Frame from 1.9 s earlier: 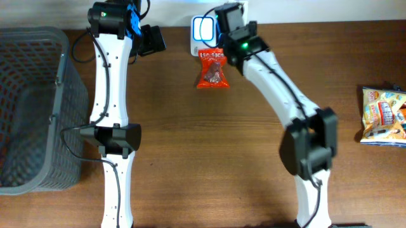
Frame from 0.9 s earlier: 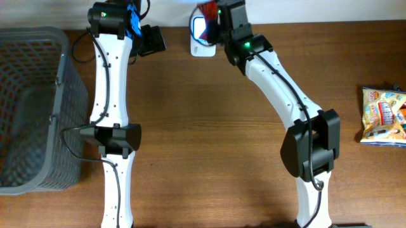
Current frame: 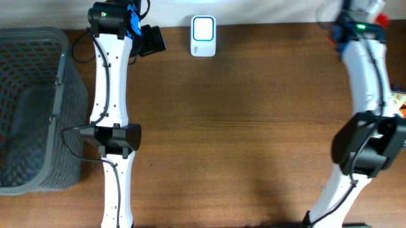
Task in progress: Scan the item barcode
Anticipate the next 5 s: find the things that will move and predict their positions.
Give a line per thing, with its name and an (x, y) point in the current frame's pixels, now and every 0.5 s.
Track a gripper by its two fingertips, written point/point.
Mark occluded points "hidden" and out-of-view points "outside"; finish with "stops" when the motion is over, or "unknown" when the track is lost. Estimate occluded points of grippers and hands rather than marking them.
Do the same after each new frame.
red snack packet: (358, 28) (405, 109) hidden (404, 106) stops
robot's right gripper: (358, 38)/(359, 38) outside (368, 57)/(401, 84) (315, 155)/(351, 169) (313, 160)/(351, 170) (312, 163)/(350, 174) (306, 157)/(342, 159) (296, 133)/(329, 135) (291, 133)/(322, 136) stops

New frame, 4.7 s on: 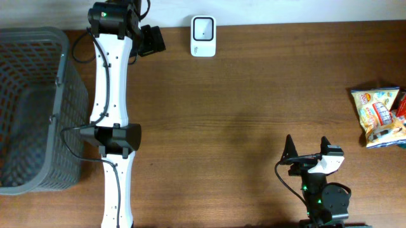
robot's left gripper: (129, 57)/(160, 47) (129, 57)/(160, 47) (137, 51)/(171, 46) (129, 98)/(162, 93) (99, 151)/(131, 141) (102, 142)/(137, 142) stops

